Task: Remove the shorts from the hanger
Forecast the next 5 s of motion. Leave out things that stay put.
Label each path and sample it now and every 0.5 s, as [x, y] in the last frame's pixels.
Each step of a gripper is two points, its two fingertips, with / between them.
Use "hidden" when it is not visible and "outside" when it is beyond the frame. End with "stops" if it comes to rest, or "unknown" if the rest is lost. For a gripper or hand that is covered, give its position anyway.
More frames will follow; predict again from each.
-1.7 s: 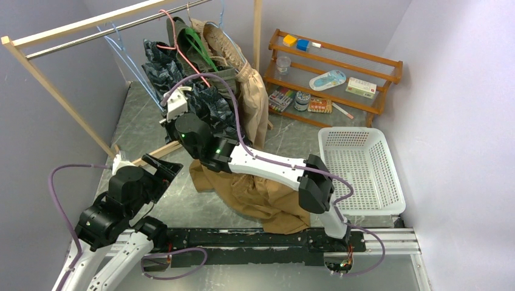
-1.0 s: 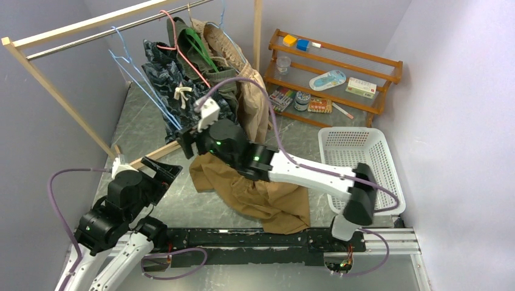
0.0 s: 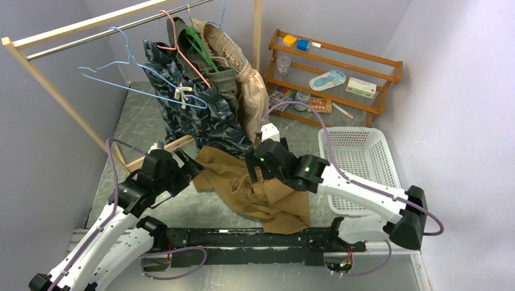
brown shorts: [253, 191] [253, 191] [253, 191] [253, 191] [253, 191] [255, 190] [257, 189] [256, 190] [254, 190] [255, 189] [263, 186]
robot's right gripper: [251, 170]/[274, 160] [277, 193]/[293, 191] [258, 173]/[283, 171] [238, 195]/[260, 186] [255, 180]/[256, 180] [272, 180]/[293, 178] [270, 166]/[294, 164] [259, 186]/[280, 180] [258, 186]/[260, 186] [272, 177]/[273, 176] [282, 166]/[283, 166]

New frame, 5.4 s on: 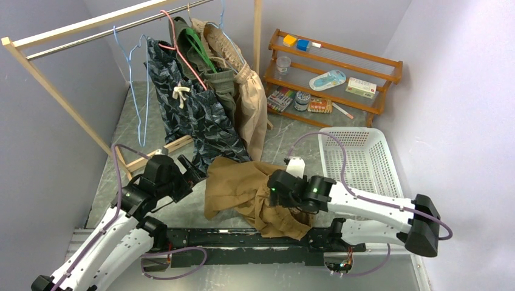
brown shorts: [259, 195] [258, 196] [258, 193] [284, 167] [327, 126] [374, 124] [382, 139] [363, 164] [358, 162] [354, 161] [351, 164]
dark leaf-patterned shorts: [195, 113] [195, 113] [195, 113] [197, 116] [201, 121] stops
robot's left gripper: [192, 189]/[207, 175] [193, 189]/[208, 175] [192, 189]/[207, 175] [188, 189]/[203, 175] [189, 190]/[204, 177] [188, 190]/[205, 176] [187, 186]/[204, 173] [178, 170]/[199, 163] [169, 155]/[193, 152] stops
robot's right gripper: [272, 198]/[291, 199] [266, 206]/[289, 202] [272, 202]/[272, 202] [295, 161]/[296, 161] [328, 124]/[329, 125] [376, 116]/[377, 117] [385, 139]/[387, 140] [364, 153]/[365, 154] [355, 144]/[356, 145] [356, 150]/[357, 151] [343, 150]/[346, 152]

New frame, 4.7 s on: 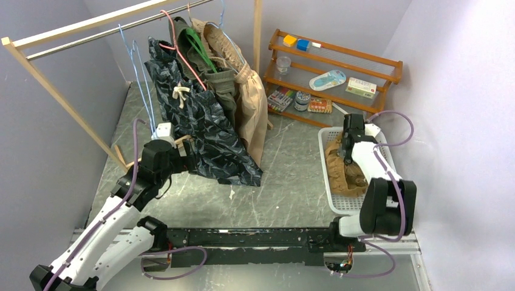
brown shorts: [351, 164] [351, 163] [351, 163] [351, 160] [352, 151] stops
robot's left gripper: [171, 157]/[195, 155] [170, 156]/[194, 154] [168, 157]/[193, 154] [164, 158]/[189, 154] stops
robot's right gripper: [347, 158]/[348, 159] [334, 154]/[345, 161] [344, 120]/[363, 133] [267, 147]/[283, 146] [222, 163]/[240, 151] [204, 143]/[221, 134] [213, 94]/[229, 90] [206, 105]/[218, 100] [199, 104]/[209, 100] [202, 101]/[211, 97] [205, 101]/[207, 100]

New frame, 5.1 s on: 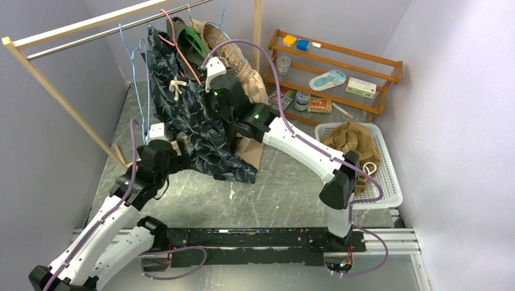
pink wire hanger: [179, 53] [182, 51] [183, 54] [182, 53] [184, 53] [177, 54] [176, 58] [174, 62] [172, 62] [169, 58] [174, 54]
robot's right gripper: [205, 100]/[205, 100] [207, 98]/[207, 98] [205, 101]/[205, 100] [202, 100]/[202, 99] [206, 99]/[207, 99] [197, 100]/[197, 99] [198, 98]/[199, 98] [194, 108]/[197, 107] [189, 103]/[202, 97] [189, 101]/[190, 100] [193, 95]/[195, 94]

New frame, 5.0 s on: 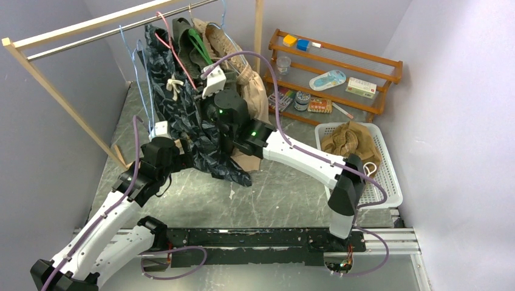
dark leaf-patterned shorts: [192, 113] [181, 94] [189, 104] [205, 136] [211, 149] [212, 158] [213, 166] [214, 171] [214, 171] [214, 171] [221, 171]
pink wire hanger: [175, 55] [171, 49] [193, 70] [213, 108] [224, 130] [219, 145] [218, 161] [216, 172] [214, 174] [214, 176] [224, 173]
robot's left gripper: [167, 158]/[191, 154] [167, 158]/[191, 154] [167, 158]/[191, 154] [187, 159]/[208, 161] [188, 173]/[206, 170] [189, 185]/[203, 173] [187, 188]/[198, 173] [180, 183]/[191, 169] [184, 178]/[192, 169] [183, 176]/[184, 175] [177, 171]/[178, 171]
robot's right gripper: [194, 96]/[195, 95] [185, 90]/[186, 89] [207, 106]/[208, 105] [236, 147]/[237, 146] [248, 161]/[249, 160] [246, 182]/[247, 181] [250, 195]/[251, 194] [251, 197]/[252, 196] [247, 200]/[247, 199] [247, 201]/[247, 200] [259, 199]/[259, 197]

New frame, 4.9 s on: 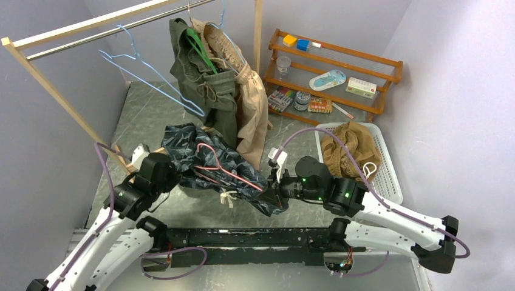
dark leaf-patterned shorts: [220, 169] [229, 181] [234, 190] [235, 192] [232, 194] [231, 195] [231, 195] [230, 195] [233, 191] [236, 188] [238, 188]
pink wire hanger: [223, 173] [230, 174] [235, 170] [218, 169] [200, 168] [191, 170] [186, 172] [183, 173] [173, 175] [166, 177] [171, 177]
robot's left gripper: [179, 173]/[179, 173] [175, 167]/[176, 167] [167, 170]/[168, 169] [189, 177]/[203, 166] [212, 174]/[220, 168] [214, 172]/[214, 172] [207, 176]/[208, 176] [205, 177]/[205, 176] [192, 176]/[192, 175] [187, 174]/[187, 174] [193, 175]/[193, 174]
robot's right gripper: [257, 196]/[257, 195] [267, 203]/[267, 202] [270, 195]/[270, 194] [251, 190]/[252, 189] [229, 191]/[230, 190] [223, 196]/[226, 193] [229, 205]/[238, 196] [233, 209]/[235, 208] [262, 188]/[262, 188] [301, 170]/[301, 170] [289, 170]/[303, 172]

